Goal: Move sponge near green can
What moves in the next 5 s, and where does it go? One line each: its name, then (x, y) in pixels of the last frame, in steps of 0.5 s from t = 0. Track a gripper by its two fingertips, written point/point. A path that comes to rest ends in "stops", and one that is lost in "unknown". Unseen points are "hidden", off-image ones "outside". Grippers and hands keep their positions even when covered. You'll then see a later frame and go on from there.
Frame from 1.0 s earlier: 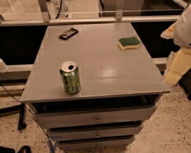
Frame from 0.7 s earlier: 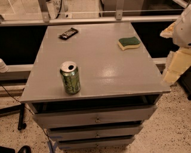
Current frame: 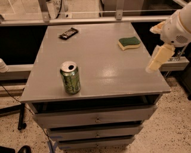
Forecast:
green and yellow sponge: (129, 43) (129, 43) (129, 43) (129, 43) (129, 43) (128, 44) (125, 42) (120, 41) (117, 45) (110, 59) (103, 68)
robot gripper: (148, 71)/(151, 30) (136, 60)/(142, 27) (124, 52)/(133, 25) (120, 51)/(130, 27) (120, 52)/(130, 30) (120, 52)/(125, 37) (118, 49)/(120, 37) (115, 47)/(115, 35) (113, 51)/(110, 37) (109, 68)/(102, 52) (104, 78)/(95, 61)

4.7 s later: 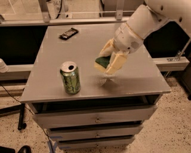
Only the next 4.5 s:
green and yellow sponge: (107, 64) (100, 71) (94, 78) (92, 79) (90, 79) (91, 81) (93, 82) stops
robot gripper: (108, 73)/(100, 56) (101, 81)/(93, 64) (95, 89)/(87, 71) (93, 90)/(85, 72) (91, 91)/(83, 72) (92, 94)/(82, 68) (96, 97)/(83, 61) (103, 94)/(90, 55) (120, 77)/(113, 41) (132, 65)/(130, 29)

